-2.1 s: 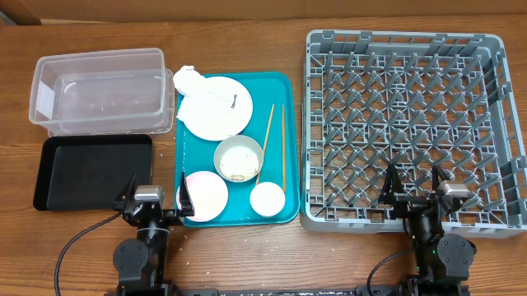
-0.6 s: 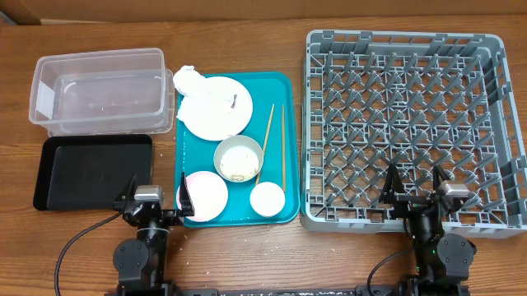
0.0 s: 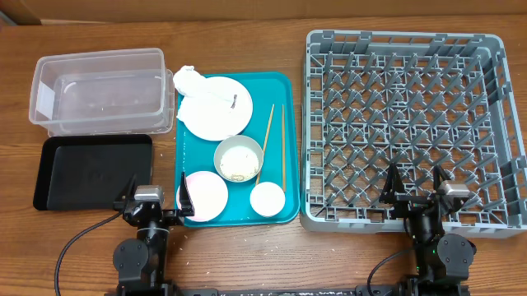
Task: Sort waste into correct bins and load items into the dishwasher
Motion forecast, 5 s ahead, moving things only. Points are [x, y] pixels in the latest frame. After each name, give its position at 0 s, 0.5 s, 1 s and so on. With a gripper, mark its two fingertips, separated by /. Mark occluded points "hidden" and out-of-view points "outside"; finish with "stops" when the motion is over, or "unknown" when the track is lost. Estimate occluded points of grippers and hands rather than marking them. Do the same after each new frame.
crumpled white napkin: [203, 92] [203, 92] [203, 92] [203, 92] [203, 93] [203, 95] [206, 98] [211, 104] [185, 71] [140, 84] [129, 92]
robot's left gripper: [137, 174]/[182, 173] [144, 164]/[191, 170] [133, 125]/[184, 133] [154, 68]/[200, 75] [186, 57]/[226, 61] [188, 82]/[224, 72] [198, 109]/[227, 97] [215, 107]/[215, 107] [185, 52]/[185, 52] [121, 80]/[134, 66] [118, 65]/[142, 45]

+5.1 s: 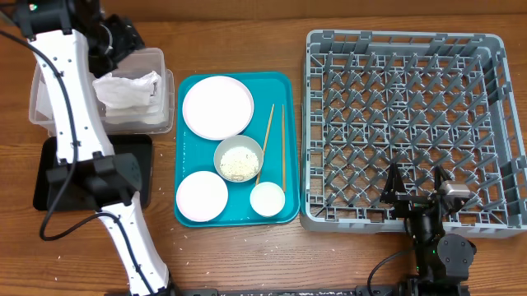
grey bowl: [239, 159] [239, 159] [239, 159] [238, 153] [238, 145] [188, 137] [118, 136] [107, 140] [98, 135] [96, 132] [101, 132]
white rice: [239, 163] [239, 163] [239, 163] [239, 157] [239, 149] [189, 141] [119, 141] [112, 162] [108, 177] stops
robot's left gripper: [123, 66]/[148, 47] [238, 96]/[266, 93] [255, 136]/[278, 137] [259, 151]/[266, 152] [260, 155]/[260, 155] [237, 112]/[237, 112] [139, 123]/[139, 123] [118, 140]/[118, 140] [90, 127]/[90, 127] [84, 125]/[84, 125] [88, 128]/[88, 128]

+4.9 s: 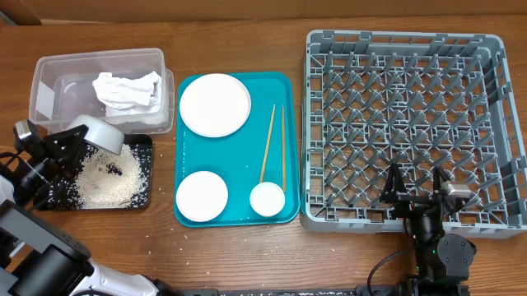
grey bowl: [97, 134] [129, 122] [202, 116] [216, 145] [220, 154] [221, 154] [221, 154] [220, 154] [219, 154] [221, 153] [241, 90]
robot's left gripper: [87, 128]/[87, 128] [125, 101]/[125, 101] [229, 118]/[229, 118] [237, 148]/[238, 148] [230, 146]/[243, 147] [224, 65]/[246, 66] [182, 42]/[212, 40] [148, 35]/[183, 30] [127, 31]/[164, 24] [120, 33]/[158, 24] [119, 36]/[166, 26]
robot's right gripper: [394, 163]/[436, 165] [394, 163]/[436, 165] [394, 163]/[436, 165] [394, 163]/[436, 165] [397, 161]/[437, 164] [400, 152]/[436, 151] [308, 90]/[339, 89] [234, 131]/[266, 125] [233, 140]/[247, 135] [242, 147]/[242, 146] [274, 82]/[274, 82]

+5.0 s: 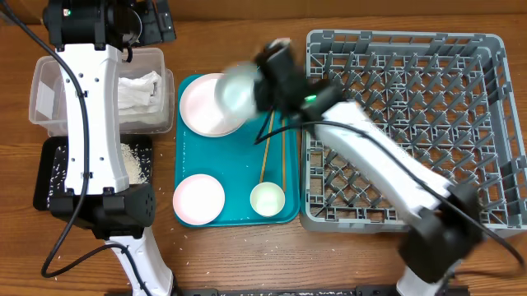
grey bowl: [241, 90] [340, 22] [372, 16] [363, 30] [350, 48] [337, 66] [329, 79] [326, 82] stops
pink bowl: [198, 199] [198, 199] [198, 199] [198, 199] [198, 199] [198, 199] [198, 199] [198, 199] [198, 199] [218, 152] [259, 129]
robot's right gripper: [274, 82]/[274, 82] [381, 30]/[381, 30] [387, 10]/[388, 10] [377, 34]/[377, 34] [365, 44]/[365, 44] [337, 60]/[349, 46] [291, 78]/[317, 54] [220, 138]/[243, 123] [210, 190]/[220, 181] [238, 147]/[238, 147] [359, 82]/[359, 82]

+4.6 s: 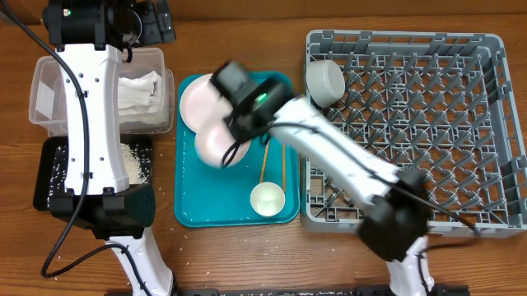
pink bowl: [222, 141] [268, 127] [314, 112] [349, 103] [342, 122] [333, 140] hidden hidden [329, 148] stops
pale pink plate: [215, 104] [215, 104] [215, 104] [215, 104] [215, 104] [215, 104] [214, 107] [212, 114] [210, 122] [233, 95] [344, 58]
robot's right gripper: [251, 120]/[251, 120] [365, 92]/[366, 92] [376, 104]/[376, 104] [367, 104]/[367, 104] [341, 119]/[347, 116] [301, 123]/[330, 110] [245, 78]/[269, 76] [241, 113]/[253, 114] [247, 124]/[247, 124] [279, 81]/[279, 81] [408, 57]/[409, 57]

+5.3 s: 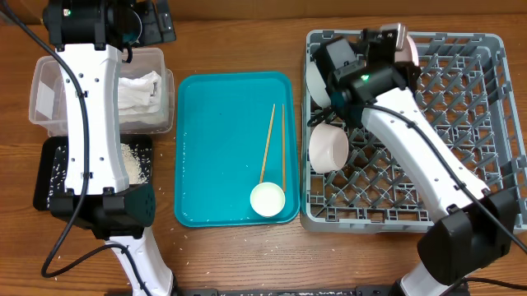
pale pink plate: [392, 72] [379, 92] [377, 96] [376, 96] hidden [376, 96] stops
white cup: [268, 199] [268, 199] [268, 199] [268, 199] [268, 199] [267, 199] [265, 200] [263, 201] [259, 172] [255, 136] [250, 101]
robot's left gripper: [119, 37]/[166, 26] [119, 37]/[166, 26] [119, 37]/[166, 26] [119, 37]/[166, 26] [133, 34]/[178, 23] [220, 99]/[250, 100] [230, 169]/[259, 175] [244, 199]/[251, 200] [251, 160]/[251, 160] [235, 104]/[235, 104] [237, 99]/[237, 99]
robot's right gripper: [417, 73]/[417, 73] [388, 84]/[413, 83] [370, 73]/[408, 72] [333, 99]/[370, 99] [343, 108]/[379, 112] [395, 94]/[437, 107] [397, 101]/[440, 113] [397, 102]/[440, 113] [364, 89]/[400, 99] [279, 82]/[292, 76] [256, 101]/[256, 88]

